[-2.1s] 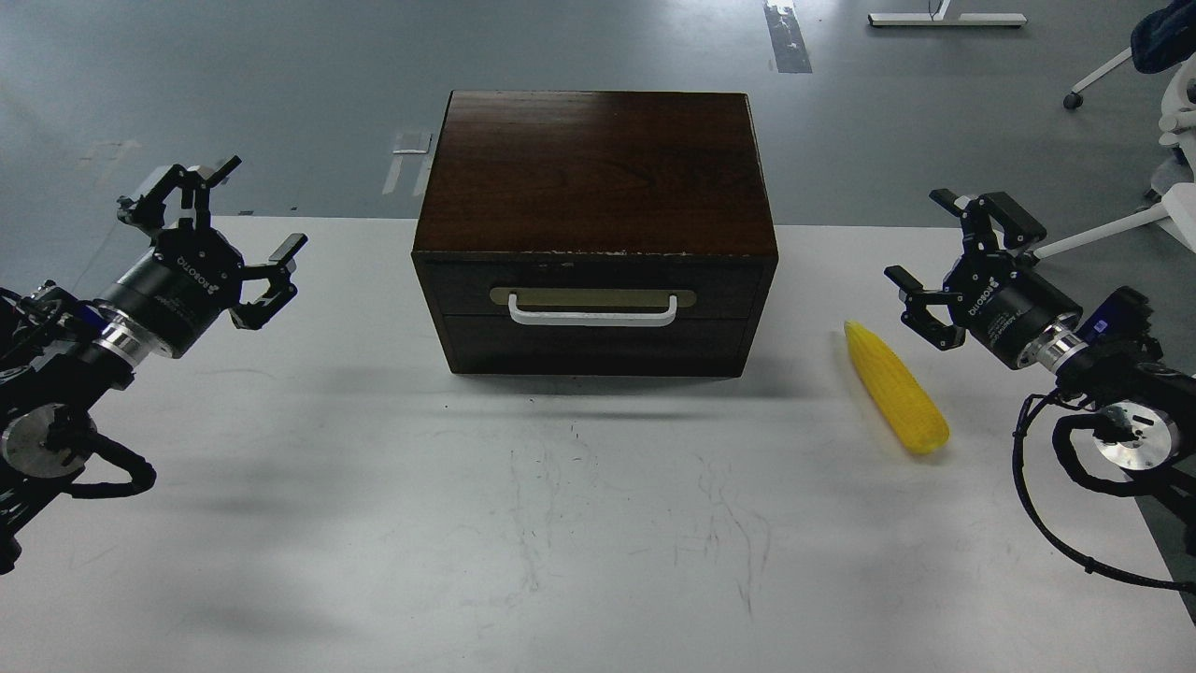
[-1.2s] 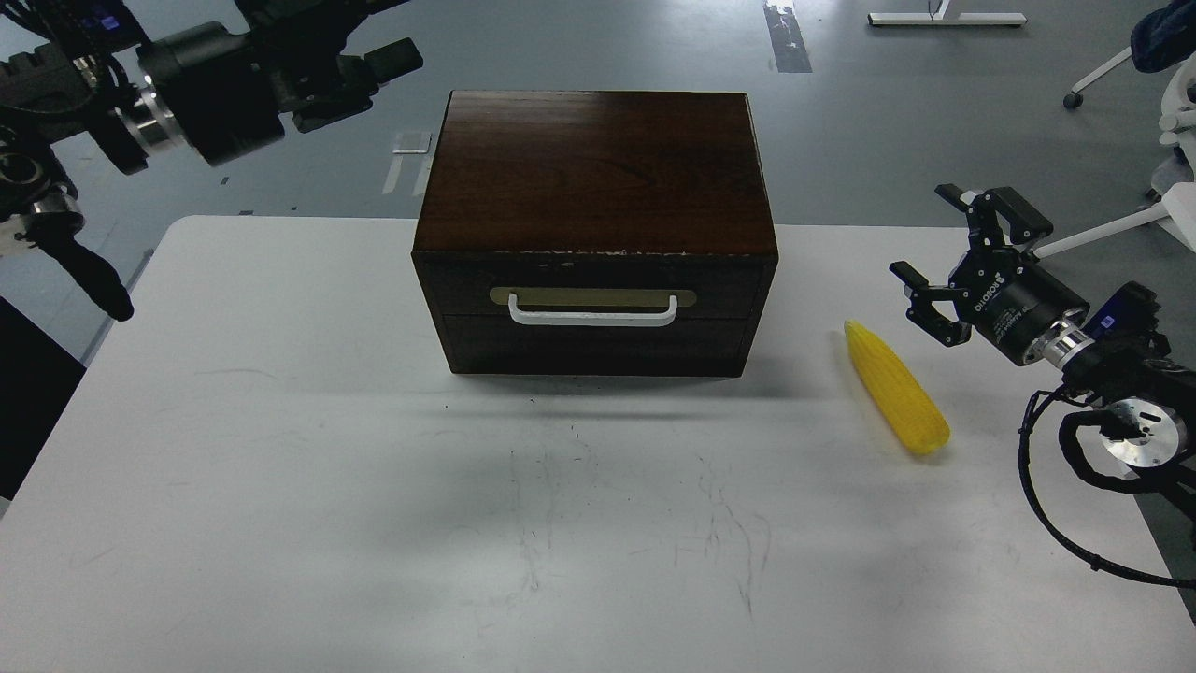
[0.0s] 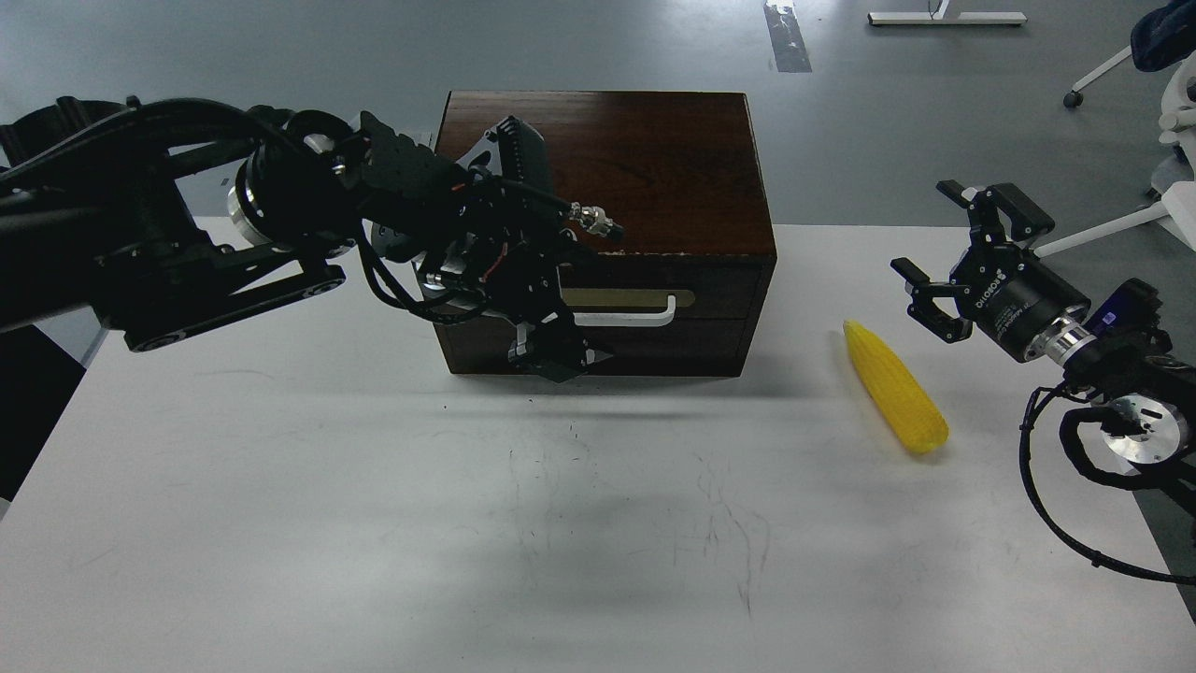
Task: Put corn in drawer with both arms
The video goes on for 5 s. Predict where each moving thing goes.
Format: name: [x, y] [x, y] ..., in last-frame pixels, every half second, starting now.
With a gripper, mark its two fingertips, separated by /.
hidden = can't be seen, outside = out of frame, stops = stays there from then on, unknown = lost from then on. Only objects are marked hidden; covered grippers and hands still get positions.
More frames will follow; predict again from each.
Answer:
wooden drawer with white handle: [594, 293] [594, 293] [594, 293] [594, 293] [595, 295] [596, 301] [596, 322] [595, 340] stops
robot's left gripper: [606, 350]/[592, 264] [595, 390]/[589, 305] [606, 387]/[598, 304] [599, 392]/[592, 310] [593, 389]/[585, 309] [595, 413]/[590, 332] [616, 468]/[622, 380] [613, 516]/[627, 422] [619, 494]/[633, 399] [736, 435]/[717, 337] outside/[596, 87]
robot's right gripper: [946, 187]/[901, 258] [948, 189]/[902, 260] [946, 191]/[901, 262] [945, 194]/[900, 265] [945, 195]/[900, 266] [946, 195]/[902, 266] [948, 194]/[903, 265] [953, 194]/[907, 265] [957, 194]/[912, 265] [958, 202]/[913, 272] [980, 199]/[935, 270]

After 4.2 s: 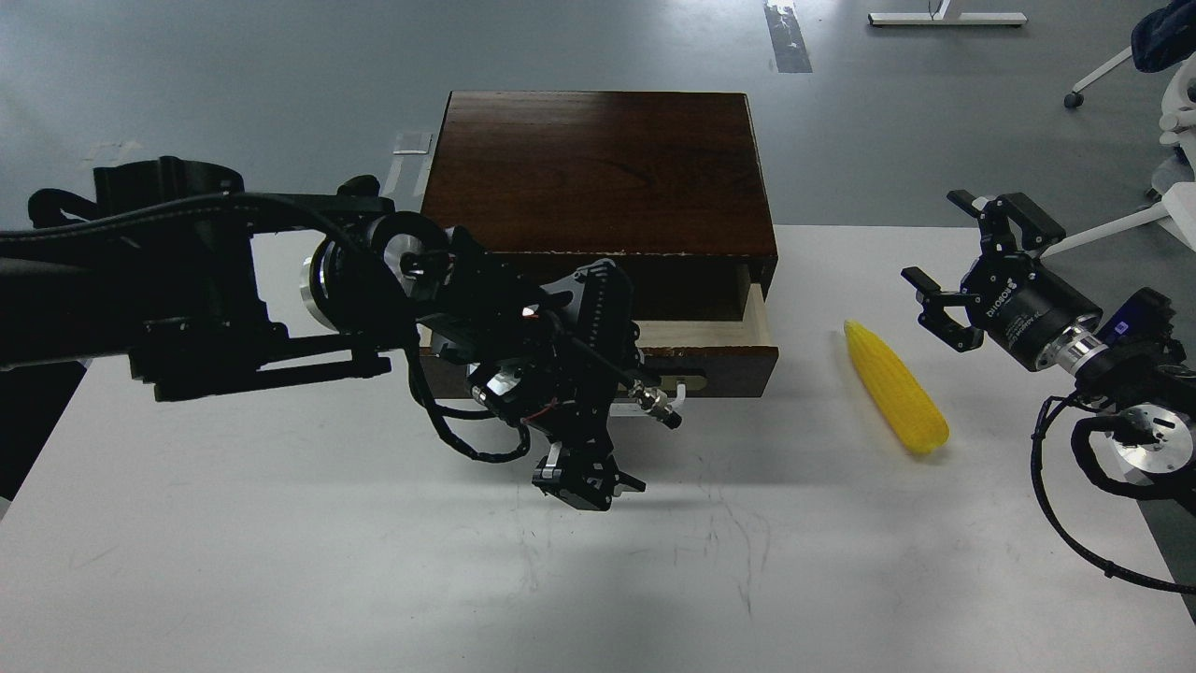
yellow corn cob: [897, 389] [897, 389] [897, 389] [897, 389] [897, 389] [897, 389] [893, 389] [886, 291] [760, 180] [558, 198] [564, 288]
robot's left gripper: [633, 478]/[646, 382] [773, 155]/[723, 166] outside/[455, 83] [270, 58]/[327, 141] [275, 59]/[333, 142] [278, 58]/[337, 142] [280, 58]/[339, 142] [283, 62]/[341, 146] [281, 61]/[340, 145] [279, 59]/[338, 143] [270, 53]/[331, 138]
robot's right gripper: [957, 196]/[912, 267] [967, 201]/[922, 272] [996, 198]/[951, 270] [969, 234]/[965, 300] [927, 338]/[976, 360] [879, 380]/[932, 382] [891, 403]/[897, 403] [898, 333]/[903, 333] [791, 163]/[796, 159] [599, 219]/[603, 211] [611, 301]/[611, 289]

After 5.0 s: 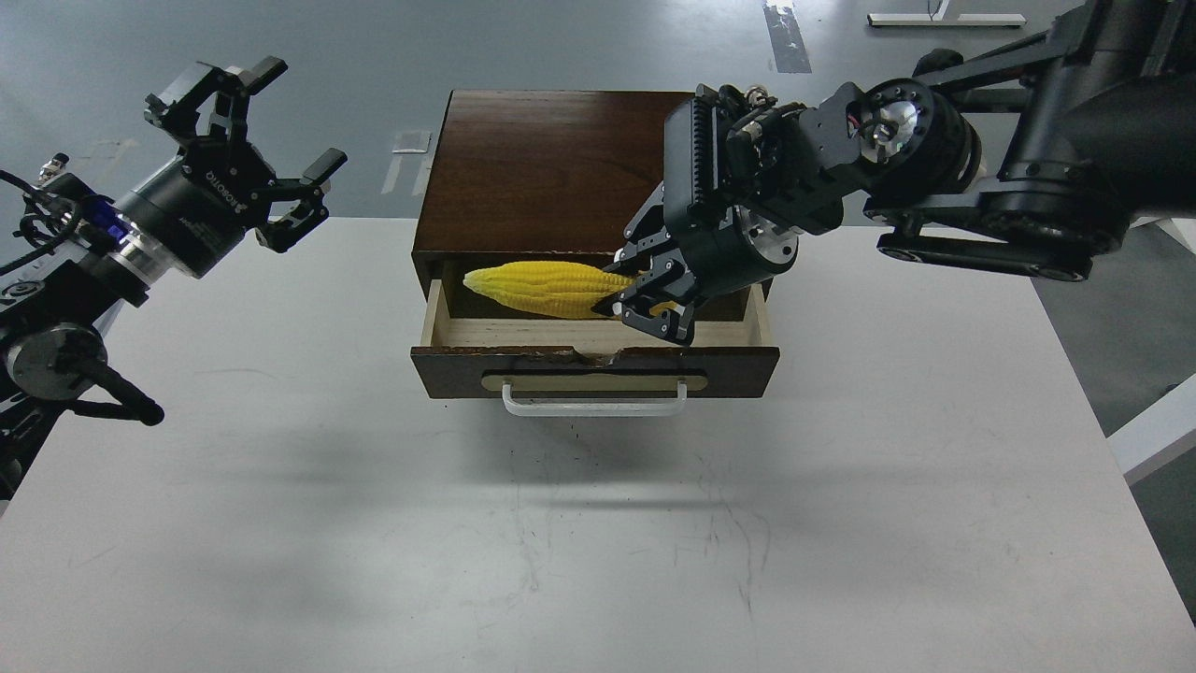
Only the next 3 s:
yellow corn cob: [564, 290] [579, 292] [577, 312] [583, 320] [589, 327] stops
robot's left gripper: [270, 53]/[331, 138] [269, 52]/[330, 137] [268, 51]/[329, 136] [264, 45]/[327, 131] [263, 44]/[326, 130] [269, 65]/[329, 148] [264, 88]/[326, 168]
robot's right gripper: [612, 303]/[612, 290] [623, 315]/[626, 280] [618, 340]/[621, 282] [611, 330]/[615, 270] [594, 156]/[646, 108] outside/[789, 31] [922, 81]/[875, 160]

